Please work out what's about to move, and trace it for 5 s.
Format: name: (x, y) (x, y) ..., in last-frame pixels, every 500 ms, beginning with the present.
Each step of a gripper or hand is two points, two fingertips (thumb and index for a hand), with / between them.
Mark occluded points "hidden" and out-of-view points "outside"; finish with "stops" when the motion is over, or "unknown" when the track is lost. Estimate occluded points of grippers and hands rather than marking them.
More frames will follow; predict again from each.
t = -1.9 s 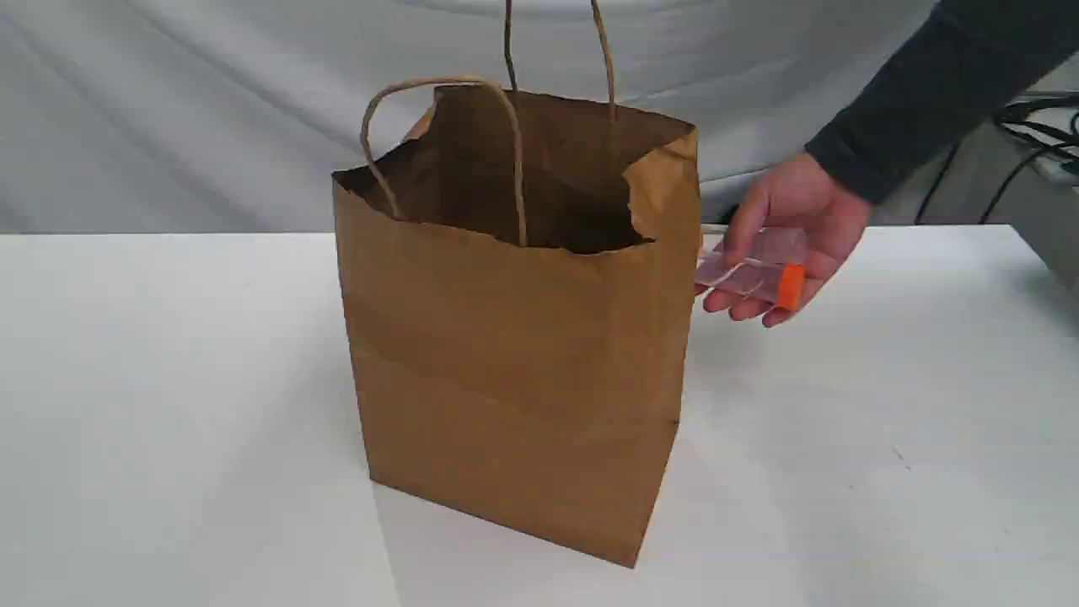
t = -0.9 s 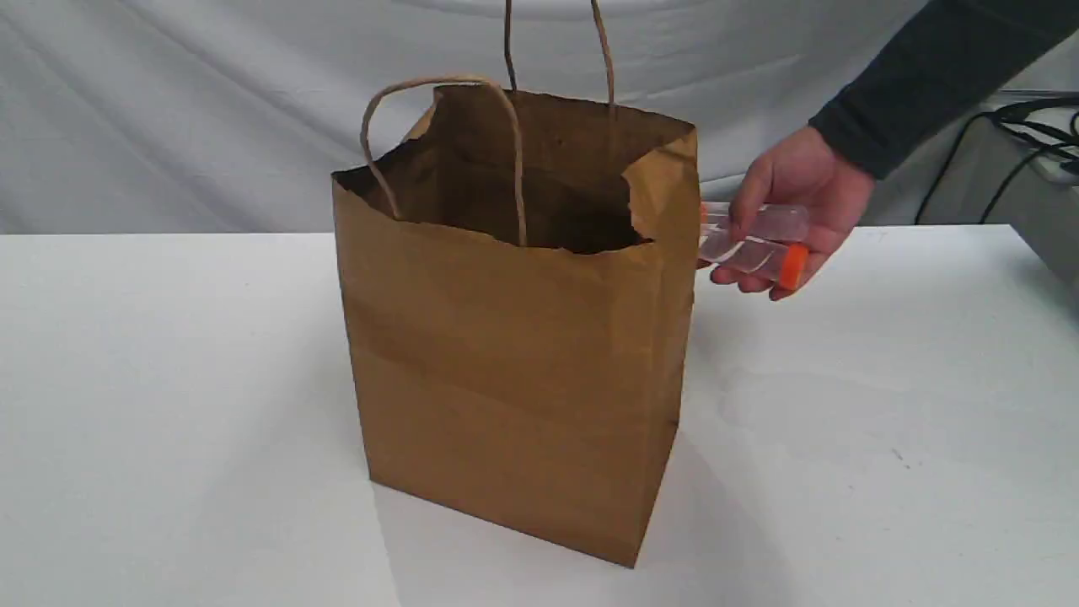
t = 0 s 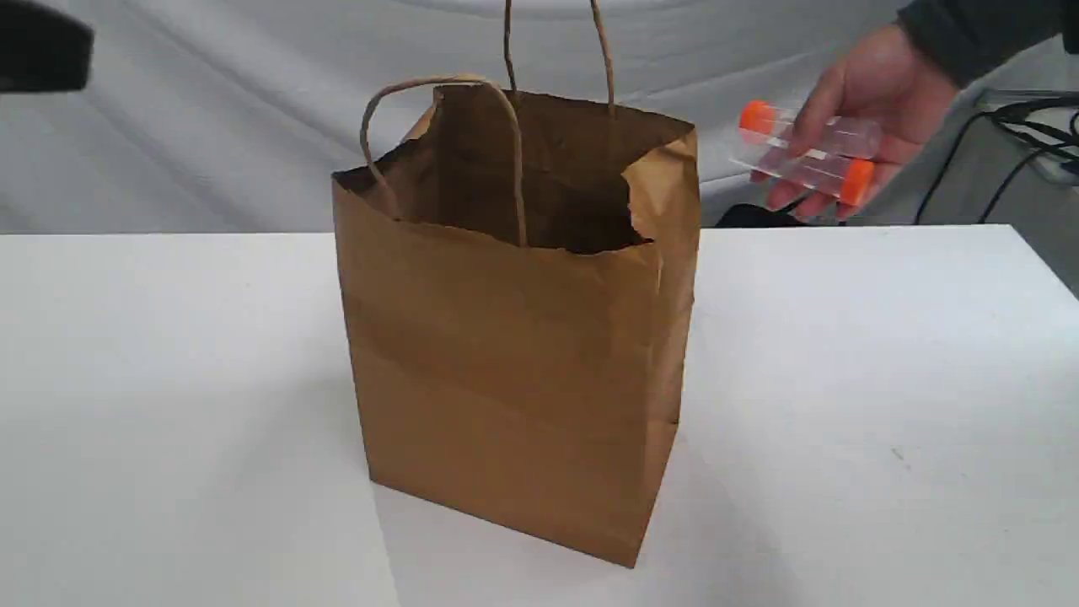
clear tube with orange cap: (803, 165) (836, 172) (808, 224) (776, 204) (762, 184) (759, 173) (766, 170) (763, 160) (761, 152) (752, 147) (745, 136)
clear tube with orange cap: (811, 128) (848, 135) (819, 184) (789, 164) (775, 145) (772, 133) (779, 128) (773, 120) (765, 114) (757, 109) (746, 90)
left gripper: (91, 34)/(86, 81) (317, 99)/(312, 138) (421, 128)/(411, 162) (457, 130)/(448, 162) (447, 124)/(439, 153) (442, 120)/(433, 148) (442, 120)/(433, 148) (442, 120)/(433, 148) (442, 120)/(433, 148) (442, 120)/(433, 148) (441, 108)/(433, 137)
right gripper: outside outside outside outside outside outside outside (719, 76)/(731, 98) (638, 90)/(650, 112) (614, 118)/(625, 139) (609, 136)/(621, 158)
human hand: (792, 152)/(754, 177) (830, 157)/(799, 187) (811, 216)/(769, 239) (776, 192)/(735, 217) (757, 171)/(722, 199) (751, 159)/(719, 188) (756, 155)/(723, 184) (751, 146)/(719, 174) (745, 138)/(711, 166) (735, 131)/(700, 158) (730, 116)/(695, 146)

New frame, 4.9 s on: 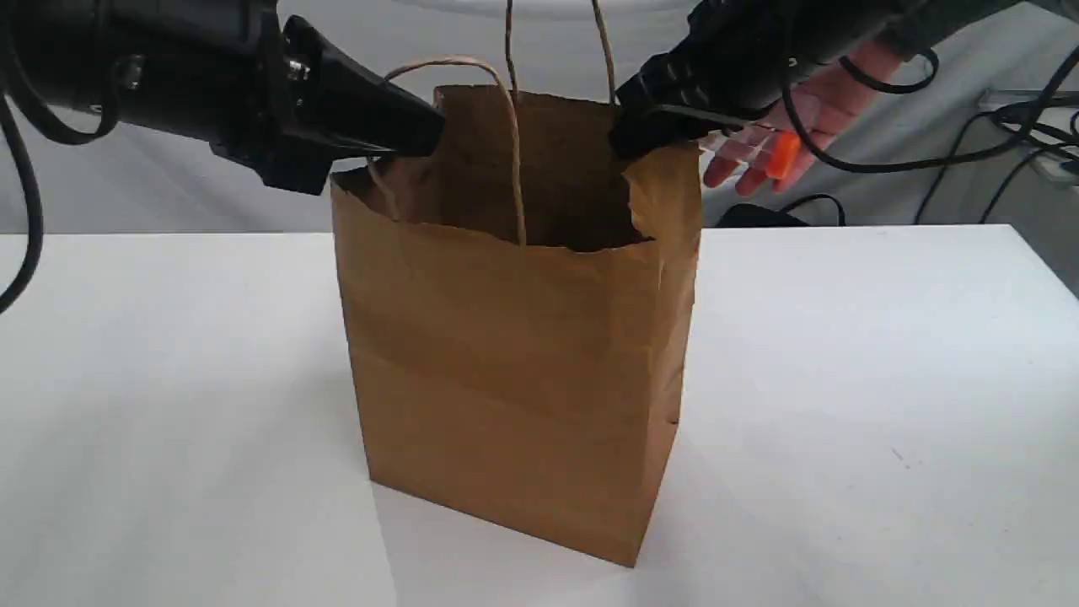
brown paper bag: (519, 320) (493, 326) (394, 326) (370, 325) (383, 328) (459, 327) (478, 358) (476, 366) (472, 366) (476, 368) (482, 369)
clear tube with orange cap: (745, 143) (742, 105) hidden hidden hidden hidden hidden hidden hidden hidden hidden
clear tube with orange cap: (750, 99) (729, 52) hidden hidden hidden hidden hidden hidden hidden hidden hidden
left gripper: (442, 120)/(433, 148) (440, 59)/(432, 91) outside outside outside (425, 27)/(418, 67) (422, 92)/(417, 128) (397, 107)/(391, 145) (366, 107)/(360, 147) (300, 112)/(293, 156) (199, 119)/(191, 167)
right gripper: (610, 137)/(622, 158) (603, 132)/(615, 154) (594, 150)/(607, 171) (585, 156)/(598, 177) (564, 158)/(579, 176) (584, 125)/(596, 147) (582, 150)/(595, 171) (580, 158)/(593, 179) (580, 158)/(593, 179) (577, 157)/(589, 177) (588, 134)/(609, 152)
human hand: (730, 123)/(695, 152) (730, 88)/(697, 122) (663, 20)/(676, 31) outside outside outside outside outside outside outside outside

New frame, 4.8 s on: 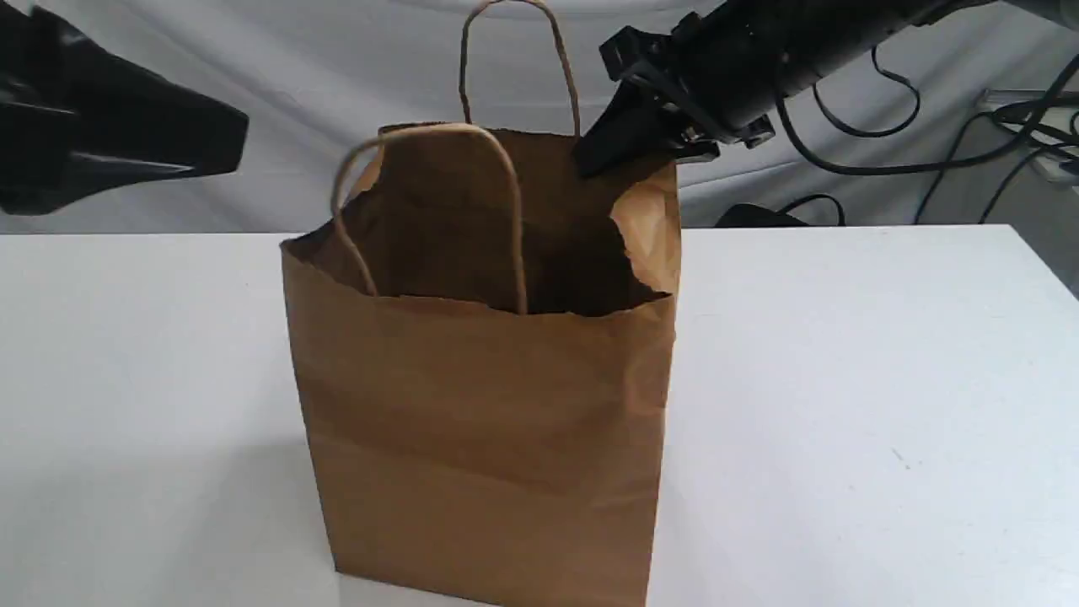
left gripper: (246, 118)/(238, 164) (128, 121)/(121, 173) (10, 123)/(5, 182) outside outside outside outside outside outside outside outside
right gripper: (573, 155)/(585, 175) (610, 103)/(645, 118) (647, 51)/(705, 61) outside outside outside outside outside outside outside outside

